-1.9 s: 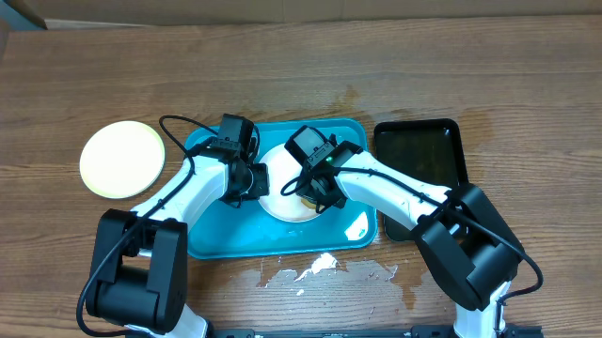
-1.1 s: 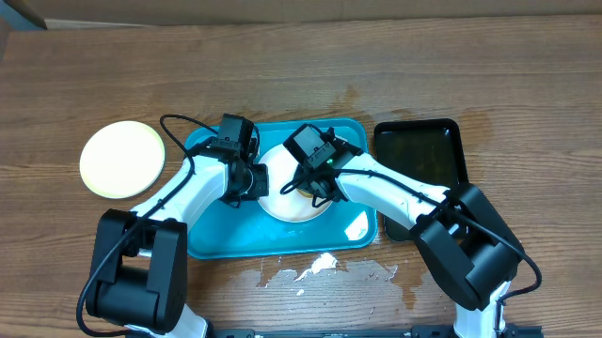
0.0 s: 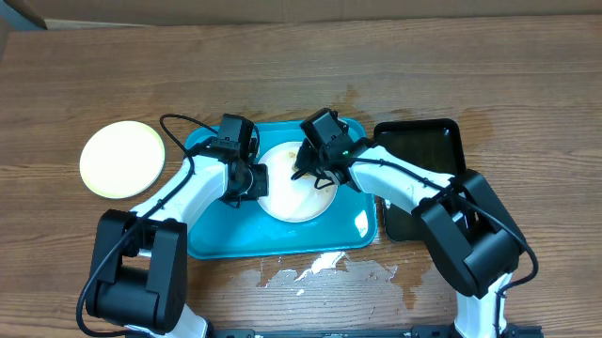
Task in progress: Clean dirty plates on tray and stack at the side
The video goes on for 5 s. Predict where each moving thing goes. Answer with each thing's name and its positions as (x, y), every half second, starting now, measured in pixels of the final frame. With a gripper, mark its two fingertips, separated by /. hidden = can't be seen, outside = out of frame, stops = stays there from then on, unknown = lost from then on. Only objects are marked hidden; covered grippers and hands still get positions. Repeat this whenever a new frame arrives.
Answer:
white plate: (296, 181) (297, 191) (289, 182) (291, 169) (307, 148) (323, 128) (320, 136) (328, 161) (324, 165) (326, 179) (326, 180)
green and yellow sponge: (306, 163) (320, 137) (390, 148) (432, 155) (433, 156) (434, 158) (432, 166) (434, 160) (375, 140) (328, 169) (330, 182)
robot's left gripper: (256, 192)/(256, 192) (256, 194)/(256, 194) (251, 201)/(251, 201) (243, 160)/(243, 160) (262, 137)/(262, 137) (295, 114)/(296, 114) (294, 115)/(294, 115) (298, 138)/(298, 138) (285, 149)/(285, 149) (290, 163)/(290, 163) (289, 164)/(290, 164)
robot's right gripper: (309, 160)/(309, 160) (326, 134)/(326, 134) (403, 141)/(403, 141) (441, 155)/(441, 155) (441, 156)/(442, 156) (438, 160)/(438, 160) (433, 177)/(434, 177) (438, 158)/(438, 158) (377, 148)/(377, 148) (330, 176)/(331, 176) (320, 183)/(342, 182)

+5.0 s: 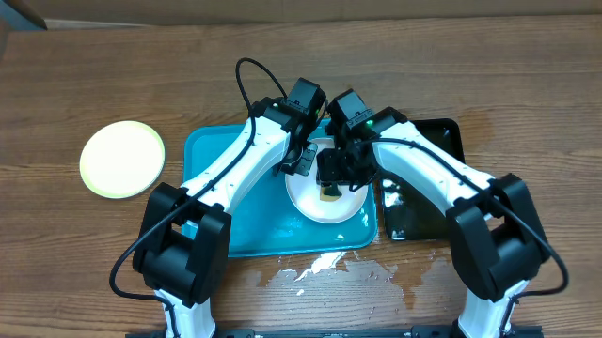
white plate: (326, 180) (326, 181) (326, 182) (323, 182) (322, 183) (321, 182) (321, 178) (318, 179) (321, 172) (325, 162) (329, 152)
green and yellow sponge: (330, 182) (333, 187) (333, 184) (331, 182) (329, 185) (332, 180) (342, 165) (343, 145) (374, 137) (413, 132) (453, 127)
robot's left gripper: (289, 164)/(290, 164) (289, 165)/(289, 165) (288, 166)/(288, 166) (286, 167)/(286, 167) (286, 167)/(286, 167) (282, 166)/(283, 166) (283, 166)/(283, 166) (280, 166)/(280, 166) (275, 163)/(275, 163) (282, 142)/(282, 142) (289, 137)/(289, 137)
robot's right gripper: (320, 183)/(342, 182) (335, 191)/(335, 191) (326, 172)/(345, 172) (326, 170)/(331, 170) (324, 189)/(344, 192) (327, 199)/(328, 199) (343, 174)/(344, 174) (347, 172)/(348, 172) (391, 141)/(391, 141) (449, 143)/(449, 143) (456, 143)/(457, 144)

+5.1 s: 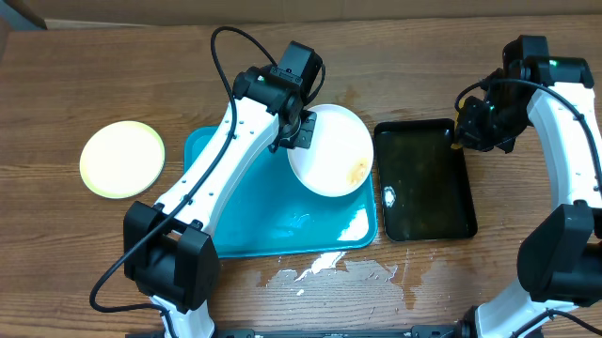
white plate: (330, 150) (371, 132) (419, 113) (457, 115) (440, 104) (357, 94) (268, 99) (172, 117) (115, 136) (119, 154) (121, 158)
green and yellow sponge: (461, 126) (462, 125) hidden (523, 137) (523, 137) (454, 147) (413, 165) (396, 190) stops
robot's left gripper: (291, 136)/(291, 136) (328, 121)/(328, 121) (375, 97)/(375, 97) (421, 94)/(422, 94) (410, 89)/(410, 89) (323, 88)/(324, 88) (200, 98)/(200, 98) (131, 137)/(132, 136) (75, 163)/(76, 163) (55, 185)/(85, 146) (57, 185)/(87, 145)
robot's right gripper: (456, 143)/(457, 144) (458, 144)/(460, 145) (506, 144)/(509, 146) (517, 145)/(521, 147) (516, 144)/(520, 147) (462, 147)/(464, 149) (393, 197)/(408, 199) (384, 196)/(423, 200) (383, 196)/(425, 200) (383, 196)/(426, 200) (376, 154)/(417, 158)

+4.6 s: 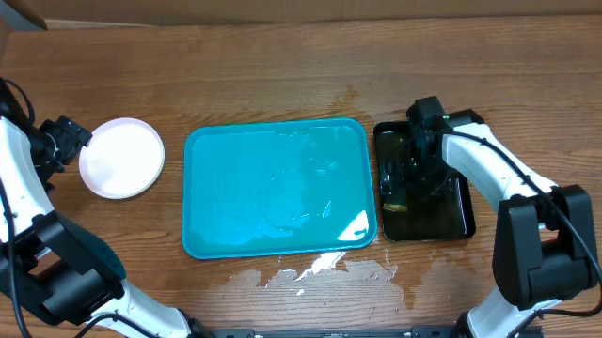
robot's left gripper: (56, 185)/(86, 145) (57, 185)/(87, 145) (57, 184)/(87, 145) (57, 184)/(87, 144) (57, 184)/(87, 144) (57, 184)/(87, 144) (57, 184)/(87, 144) (57, 184)/(87, 144) (57, 184)/(87, 144) (56, 183)/(87, 143) (47, 141)/(92, 97)
robot's right gripper: (383, 192)/(425, 197) (376, 153)/(417, 157) (376, 153)/(417, 157) (391, 120)/(437, 122) (498, 138)/(563, 141) (489, 170)/(546, 172) (455, 184)/(503, 182) (447, 189)/(493, 189) stops

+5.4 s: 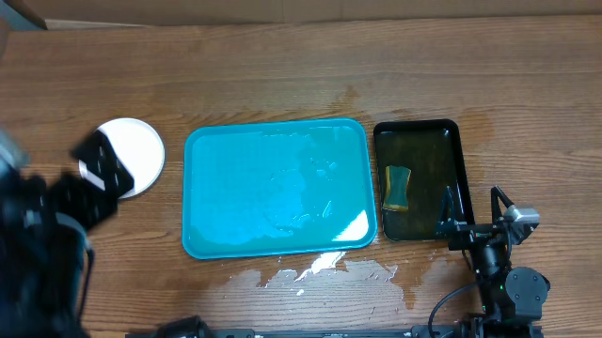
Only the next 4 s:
robot's left gripper: (43, 175)/(100, 133) (105, 208)/(137, 172) (104, 183)/(139, 179) (120, 191)/(169, 182) (143, 207)/(187, 191) stops

